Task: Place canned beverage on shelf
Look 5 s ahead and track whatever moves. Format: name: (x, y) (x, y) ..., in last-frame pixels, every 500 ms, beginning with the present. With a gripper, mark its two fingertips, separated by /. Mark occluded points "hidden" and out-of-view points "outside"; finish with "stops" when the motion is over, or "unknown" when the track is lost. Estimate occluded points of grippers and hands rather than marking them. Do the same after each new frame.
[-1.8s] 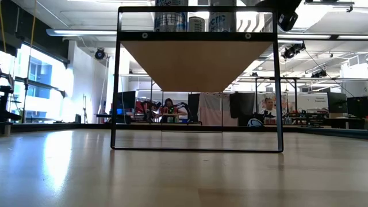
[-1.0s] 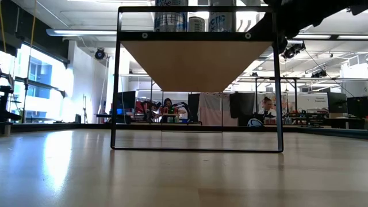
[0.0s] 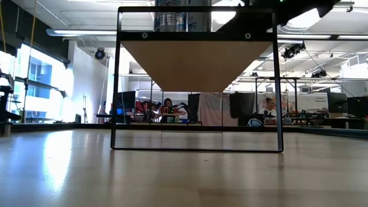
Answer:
silver beverage can with blue lettering: (199, 21) (193, 22) (187, 23) (182, 24) hidden hidden hidden hidden hidden hidden hidden
robot's left gripper: outside outside outside outside outside (141, 16)/(141, 16) (151, 39)/(151, 39) (156, 42)/(156, 42) (161, 41)/(161, 41) (151, 43)/(151, 43) (158, 46)/(158, 46)
robot's right gripper: (213, 38)/(213, 38) (206, 33)/(206, 33) (201, 32)/(201, 32) (189, 28)/(189, 28) (187, 26)/(187, 26) (187, 28)/(187, 28) (196, 20)/(196, 20) (203, 12)/(203, 12) stops

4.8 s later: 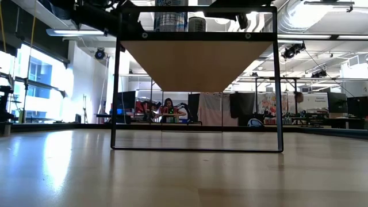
robot's left gripper: (157, 43)/(157, 43) (162, 47)/(162, 47) (155, 41)/(155, 41) (159, 42)/(159, 42) (160, 39)/(160, 39) (147, 31)/(147, 31) outside outside outside outside outside
robot's right gripper: (204, 14)/(204, 14) (204, 14)/(204, 14) (204, 14)/(204, 14) (204, 14)/(204, 14) (204, 14)/(204, 14) (210, 2)/(210, 2) outside outside outside outside outside

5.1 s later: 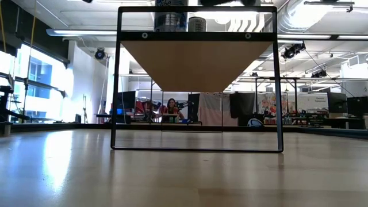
silver and blue beverage can: (171, 11) (170, 11) (169, 11) (174, 12) (179, 14) (189, 16) (201, 18) (201, 19) (199, 21) (196, 24) (195, 26)
robot's left gripper: outside outside (167, 8)/(167, 8) (158, 16)/(158, 16) (163, 20)/(163, 20) (174, 18)/(174, 18) (184, 28)/(184, 28) (178, 5)/(178, 5) outside outside outside
robot's right gripper: (204, 6)/(204, 6) (190, 16)/(190, 16) (186, 13)/(186, 13) (191, 6)/(191, 6) outside outside outside (215, 4)/(215, 4) (204, 16)/(204, 16) (202, 24)/(202, 24) (201, 26)/(201, 26)

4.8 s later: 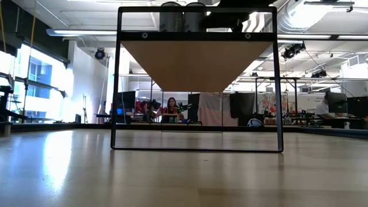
robot's left gripper: outside outside outside outside (112, 9)/(112, 9) (105, 23)/(105, 23) (107, 38)/(107, 38) (107, 47)/(107, 47) (102, 57)/(102, 57) (100, 51)/(100, 51) (100, 50)/(100, 50)
robot's right gripper: (201, 26)/(202, 26) (201, 23)/(201, 23) outside outside outside outside (294, 9)/(294, 9) (283, 44)/(283, 44) (286, 66)/(286, 66) (288, 49)/(288, 49) (288, 52)/(288, 52)

